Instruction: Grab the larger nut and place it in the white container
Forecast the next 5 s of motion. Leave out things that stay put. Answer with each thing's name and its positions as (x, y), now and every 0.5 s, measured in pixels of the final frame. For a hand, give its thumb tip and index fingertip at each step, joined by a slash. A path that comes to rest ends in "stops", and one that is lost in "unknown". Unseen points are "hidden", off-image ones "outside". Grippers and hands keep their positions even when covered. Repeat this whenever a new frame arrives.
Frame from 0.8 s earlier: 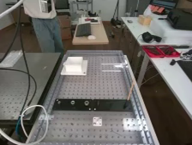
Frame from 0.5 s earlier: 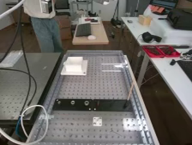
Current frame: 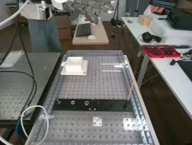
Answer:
five-fingered robot hand: (97, 24)/(110, 12) (88, 51)/(101, 40) (80, 78)/(92, 68) (82, 94)/(93, 84) (83, 110)/(93, 100) (85, 113)/(94, 105) (85, 118)/(95, 109) (86, 118)/(95, 109) stops
human hand, black glove on the left: outside outside (29, 11)/(36, 7) (31, 17)/(37, 14) (32, 23)/(38, 20) (33, 26)/(40, 24) (34, 28)/(40, 26) (35, 29)/(41, 27) stops

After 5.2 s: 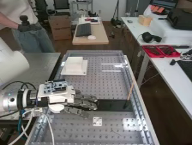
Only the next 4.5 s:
five-fingered robot hand: (88, 117)/(96, 109) (90, 111)/(97, 102) (90, 99)/(97, 90) (91, 83)/(96, 76) (91, 67)/(94, 61) (91, 60)/(94, 55) (89, 61)/(94, 54) (83, 59)/(94, 51) (76, 63)/(90, 52) (77, 64)/(91, 54)
human hand, black glove on the left: (35, 30)/(41, 28) (35, 24)/(41, 22) outside outside outside outside (38, 8)/(44, 5) outside outside outside
human hand, bare on the right: outside outside outside outside outside outside (54, 23)/(58, 24) (75, 30)/(82, 29) stops

